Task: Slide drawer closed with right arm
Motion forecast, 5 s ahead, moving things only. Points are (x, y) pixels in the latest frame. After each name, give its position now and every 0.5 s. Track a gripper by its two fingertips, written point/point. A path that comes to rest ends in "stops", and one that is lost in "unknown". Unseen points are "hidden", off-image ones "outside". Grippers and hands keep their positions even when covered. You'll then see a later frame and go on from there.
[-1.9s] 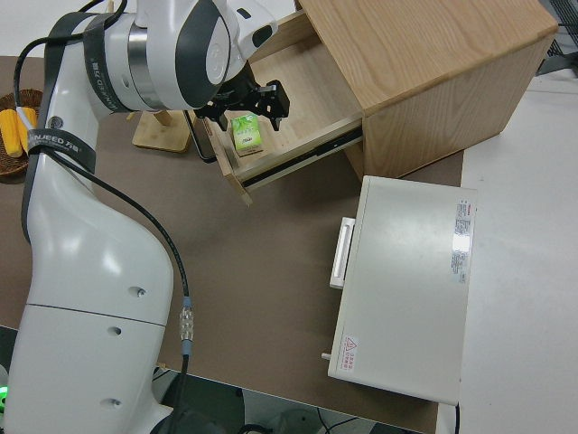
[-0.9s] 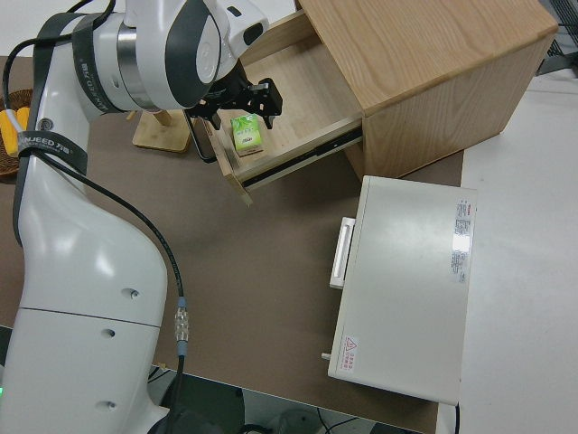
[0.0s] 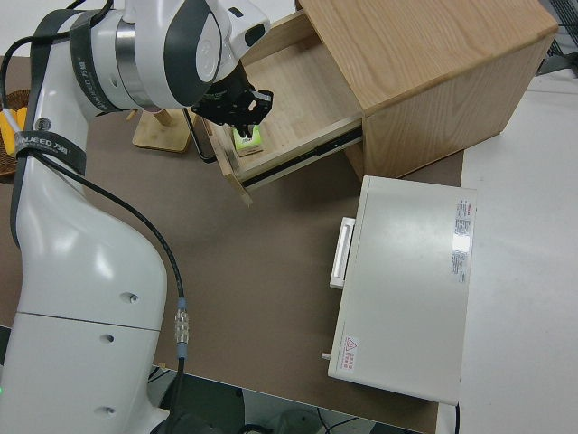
wooden drawer with black handle: (269, 105) (269, 105) (269, 105) (269, 105) (269, 105) (269, 105) (269, 105) (269, 105) (270, 105) (276, 102) (286, 98)
small green carton: (247, 134) (247, 134) (247, 134) (247, 134) (247, 134) (247, 134) (247, 134) (247, 134) (248, 133) (258, 128) (277, 120)
black gripper: (244, 136)/(249, 137) (219, 140)/(224, 141) (194, 145)/(200, 146) (172, 150)/(178, 151) (163, 155)/(169, 155) (154, 161)/(159, 158) (151, 162)/(157, 159) (166, 154)/(171, 151) (181, 147)/(187, 144) (199, 146)/(205, 142) (220, 139)/(227, 135)

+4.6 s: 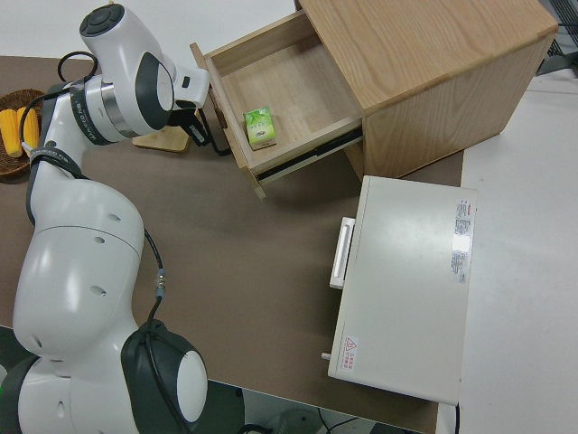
wooden drawer with black handle: (277, 101) (289, 98) (300, 94) (312, 90) (322, 87) (328, 85) stops
small green carton: (260, 128) (281, 118) (302, 108) (322, 99) (338, 92) (347, 88) hidden hidden hidden hidden hidden
black gripper: (202, 146)/(209, 142) (225, 137)/(231, 133) (248, 129)/(253, 124) (270, 122)/(276, 118) (291, 120)/(297, 116) (304, 119)/(311, 114) (308, 117)/(314, 112) (312, 115)/(318, 110) (287, 113)/(293, 107) (264, 120)/(270, 115) (253, 136)/(258, 133)

